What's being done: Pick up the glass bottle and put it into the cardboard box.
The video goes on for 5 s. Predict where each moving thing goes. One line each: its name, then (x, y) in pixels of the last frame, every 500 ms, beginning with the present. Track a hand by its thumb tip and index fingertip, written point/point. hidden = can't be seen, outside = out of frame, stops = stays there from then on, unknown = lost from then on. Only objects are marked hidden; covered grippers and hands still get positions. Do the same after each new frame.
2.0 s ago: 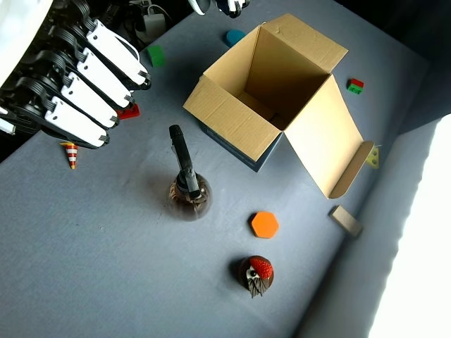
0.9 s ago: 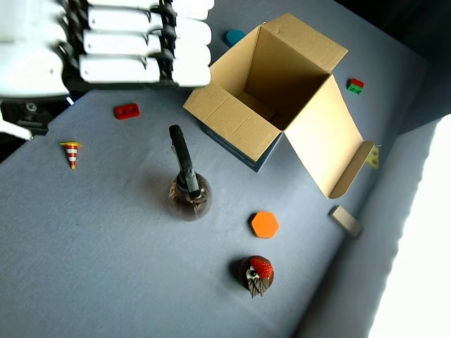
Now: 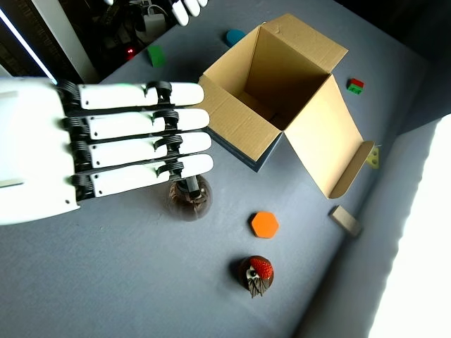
glass spray bottle with black trigger: (188, 182) (188, 182) (188, 182) (188, 182) (188, 182) (187, 182) (186, 181) (188, 183) (188, 184) (176, 183) hidden
left robot hand: (102, 127)/(204, 93) (134, 162)/(235, 145) (144, 180)/(241, 168) (155, 173)/(244, 154) (160, 178)/(245, 161) (164, 184)/(245, 170) (169, 184)/(248, 171) (174, 183)/(238, 170) (178, 182)/(209, 173) (166, 177)/(202, 169) (159, 141)/(215, 127)
right robot hand: (109, 4)/(184, 25) (99, 30)/(171, 51) (108, 44)/(173, 61) (124, 57)/(186, 70) (122, 69)/(184, 84) (125, 75)/(186, 92) (131, 79)/(190, 95) (142, 83)/(198, 94) (151, 84)/(206, 92) stops

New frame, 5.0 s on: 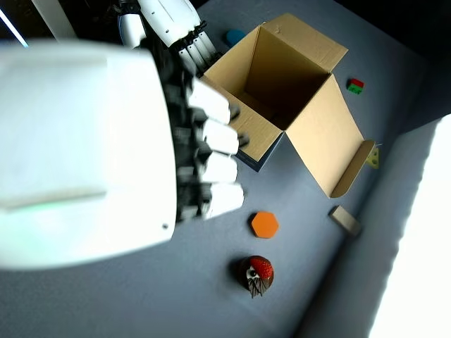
glass spray bottle with black trigger: hidden hidden hidden (252, 69) (264, 63) (272, 63) (272, 68) (269, 73) (267, 77) (265, 80) (264, 81)
left robot hand: (159, 141)/(215, 127) (184, 109)/(235, 96) (210, 77)/(255, 65) (236, 46)/(275, 34) (249, 42)/(285, 32) (257, 44)/(292, 34) (259, 49)/(293, 37) (258, 50)/(300, 35) (255, 50)/(312, 29) (246, 51)/(315, 27) (216, 59)/(282, 39)
right robot hand: (150, 84)/(205, 91) (151, 84)/(206, 91) (152, 84)/(207, 91) (152, 84)/(208, 92) (153, 84)/(208, 92) (155, 85)/(209, 92) (159, 88)/(211, 92) (160, 88)/(211, 92) (160, 86)/(211, 92) (157, 83)/(210, 91) (147, 75)/(205, 88)

